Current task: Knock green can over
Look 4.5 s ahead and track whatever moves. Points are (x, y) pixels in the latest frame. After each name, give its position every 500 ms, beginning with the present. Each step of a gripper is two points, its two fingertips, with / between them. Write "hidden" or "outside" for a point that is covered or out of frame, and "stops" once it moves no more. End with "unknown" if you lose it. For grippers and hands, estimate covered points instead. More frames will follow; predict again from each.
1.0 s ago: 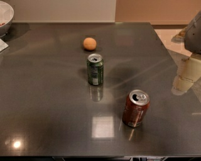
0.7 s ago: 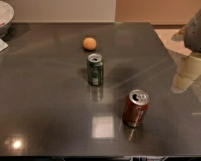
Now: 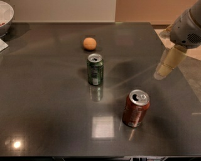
green soda can: (95, 69) (95, 69) (95, 69) (95, 69) (95, 69) (95, 69) (97, 67) (100, 64) (106, 61) (106, 65)
robot gripper: (157, 77)/(160, 35) (136, 72)/(141, 35) (117, 71)/(122, 36) (103, 76)/(109, 41) (92, 80)/(100, 46) (90, 80)/(98, 50) (90, 73)/(97, 53) (94, 67)/(99, 53) (100, 65)/(102, 51) (102, 71)/(101, 56)

